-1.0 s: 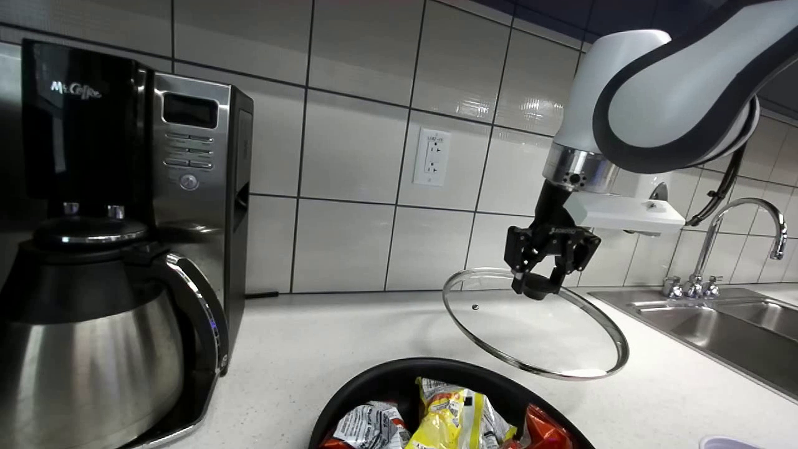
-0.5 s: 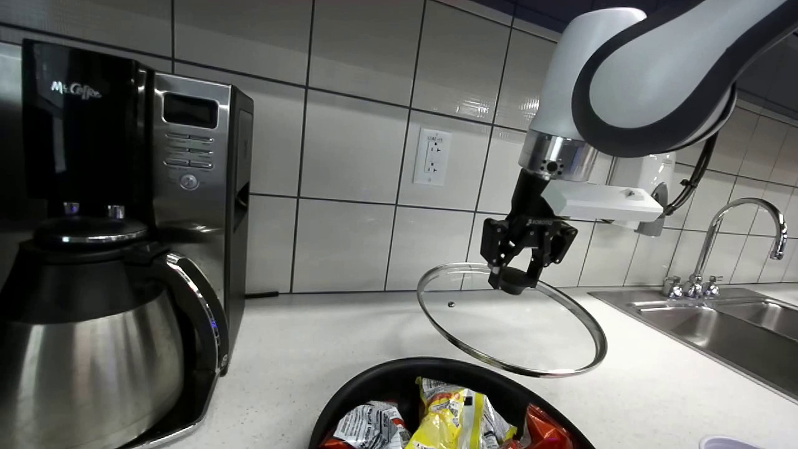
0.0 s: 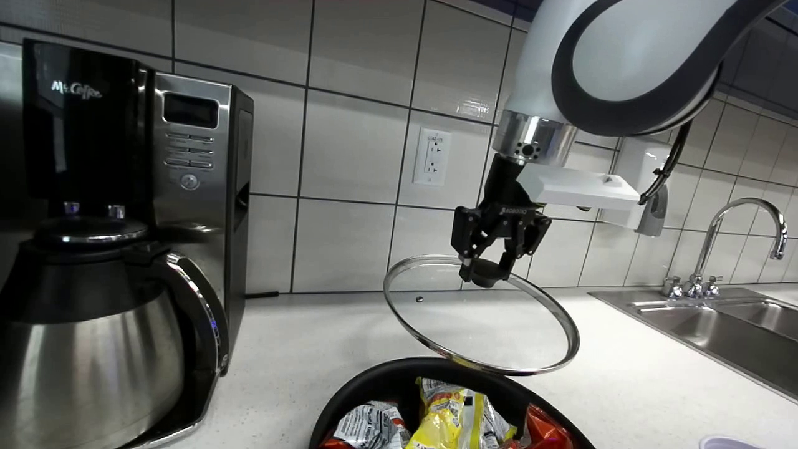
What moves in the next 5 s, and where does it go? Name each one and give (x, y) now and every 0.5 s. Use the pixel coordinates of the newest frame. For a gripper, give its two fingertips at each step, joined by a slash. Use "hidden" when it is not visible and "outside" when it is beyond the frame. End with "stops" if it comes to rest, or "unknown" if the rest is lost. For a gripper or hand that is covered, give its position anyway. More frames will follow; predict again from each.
glass lid with black knob: (481, 314) (461, 322) (441, 329) (433, 337) (427, 346) (431, 366) (448, 396) (466, 421) (470, 432) (467, 440) (462, 444)
gripper: (498, 276)/(466, 279) (479, 276)/(446, 279) (462, 281)/(427, 287) (452, 287)/(415, 294) (449, 284)/(410, 292) (452, 296)/(412, 306) (465, 324)/(427, 339) (480, 348)/(443, 367) (485, 360)/(450, 381) (486, 375)/(451, 399) (487, 393)/(453, 421)

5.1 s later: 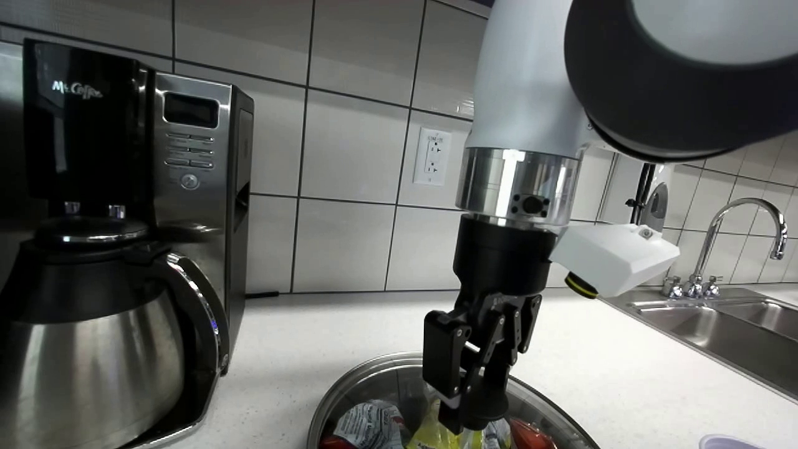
gripper: (487, 394)/(453, 423) (486, 397)/(452, 425) (486, 398)/(452, 427) (494, 391)/(448, 430) (494, 374)/(445, 411) (499, 339)/(451, 365) (523, 308)/(477, 326) (555, 292)/(511, 303) (594, 290)/(549, 297) (628, 288)/(581, 292) (666, 295)/(615, 296)

